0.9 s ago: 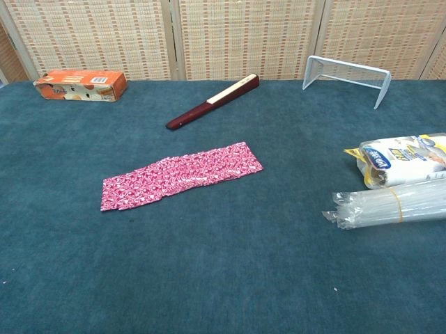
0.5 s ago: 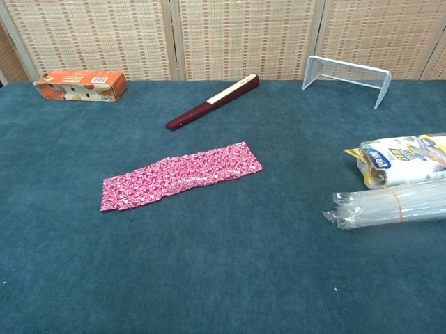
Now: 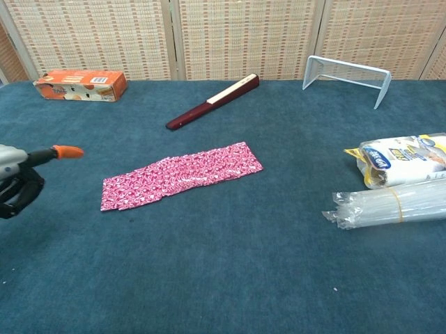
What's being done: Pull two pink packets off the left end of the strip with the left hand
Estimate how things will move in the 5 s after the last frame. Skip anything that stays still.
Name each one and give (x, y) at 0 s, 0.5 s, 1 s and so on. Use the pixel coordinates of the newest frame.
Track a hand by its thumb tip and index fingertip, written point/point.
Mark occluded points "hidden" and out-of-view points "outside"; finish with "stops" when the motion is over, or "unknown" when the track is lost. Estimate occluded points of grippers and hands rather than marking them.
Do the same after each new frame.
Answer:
pink patterned packet: (118, 193) (118, 193) (118, 193) (102, 189) (70, 190) (27, 205) stops
pink patterned packet: (131, 191) (131, 191) (131, 191) (131, 191) (131, 191) (131, 191) (131, 191) (131, 191) (131, 191) (131, 191) (117, 187)
left robot hand: (6, 209)/(84, 153) (45, 222)/(126, 176) (59, 230)/(130, 191) (38, 230)/(111, 189) (12, 230)/(79, 190) (0, 226)/(33, 202) (24, 212)/(102, 166) (40, 225)/(111, 196) (47, 222)/(119, 186) (58, 226)/(130, 186) (51, 227)/(123, 189)

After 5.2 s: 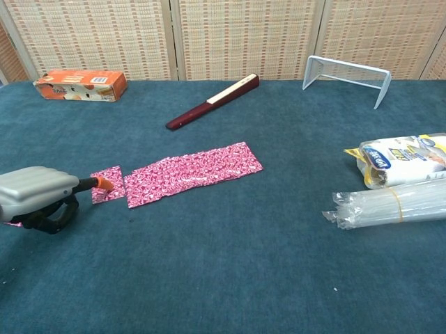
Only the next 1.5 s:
pink patterned packet: (108, 184) (93, 180) stops
left robot hand: (41, 224)/(113, 187) (22, 209)/(92, 176) outside outside

